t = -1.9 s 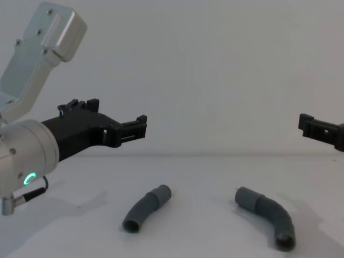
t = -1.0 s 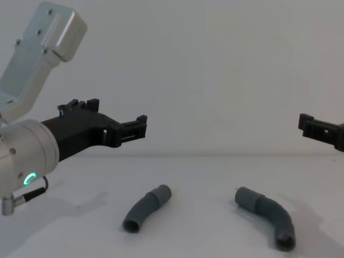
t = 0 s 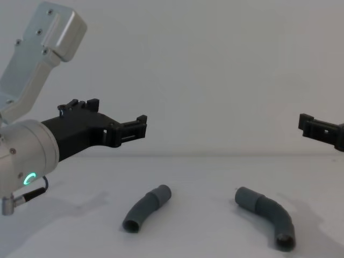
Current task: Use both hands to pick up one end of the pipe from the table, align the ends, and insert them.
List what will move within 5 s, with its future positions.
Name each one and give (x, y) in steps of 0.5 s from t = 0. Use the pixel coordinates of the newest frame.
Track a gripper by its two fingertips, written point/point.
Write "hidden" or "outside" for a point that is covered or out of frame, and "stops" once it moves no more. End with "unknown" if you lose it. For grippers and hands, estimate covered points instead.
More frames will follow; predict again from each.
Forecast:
robot's left gripper: (99, 103)/(143, 122) (99, 103)/(143, 122) (99, 104)/(143, 122) (105, 112)/(141, 130) (112, 126)/(143, 140) (124, 150)/(155, 161) (128, 167)/(161, 180) (137, 172)/(170, 186) (147, 178)/(180, 193) (140, 183)/(175, 197) (140, 186)/(175, 201)
robot's right gripper: (302, 117)/outside (302, 117)/outside (300, 116)/outside (271, 116)/(318, 104) (250, 136)/(292, 119) (260, 166)/(299, 149) (252, 183)/(291, 168) (243, 184)/(281, 169) (241, 189)/(278, 174) (241, 195)/(278, 179) (242, 198)/(279, 182)

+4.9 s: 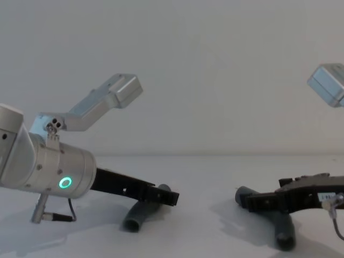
gray hose with white connector: (149, 206) (149, 206) (149, 206) (149, 206) (149, 206) (149, 206) (149, 206) (148, 205) (150, 190) (153, 173) (162, 150)
gray hose with socket end: (270, 213) (270, 213) (270, 213) (270, 213) (270, 213) (270, 213) (269, 214) (269, 214) (268, 199) (266, 181) (267, 153)
robot's left gripper: (139, 185)/(175, 200) (141, 189)/(176, 204) (141, 192)/(176, 207) (141, 193)/(176, 208) (142, 192)/(176, 208) (142, 192)/(176, 208) (146, 194)/(172, 206) (152, 197)/(165, 203) (152, 192)/(165, 198) (162, 165)/(173, 174) (177, 143)/(185, 155)
robot's right gripper: (241, 197)/(279, 181) (242, 199)/(279, 183) (241, 205)/(278, 190) (242, 211)/(279, 195) (241, 209)/(276, 195) (249, 204)/(268, 197) (256, 201)/(263, 199) (256, 201)/(263, 199) (256, 196)/(262, 194) (253, 168)/(258, 165) (250, 138)/(255, 134)

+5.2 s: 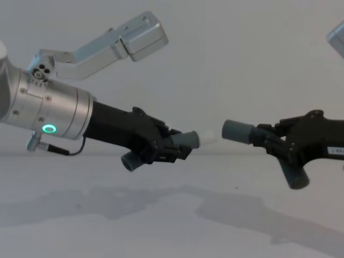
gray hose with socket end: (269, 147) (289, 152) (306, 161) (295, 158) (284, 154) (275, 151) (270, 153) (270, 153) (271, 152) (267, 152) (264, 152)
robot's right gripper: (253, 134)/(257, 129) (273, 138)/(275, 132) (290, 151)/(291, 144) (277, 145)/(278, 138) (263, 140)/(264, 133) (254, 138)/(255, 131) (248, 139)/(249, 133) (250, 141)/(252, 134) (251, 139)/(252, 133) (247, 140)/(249, 134) (243, 138)/(244, 133)

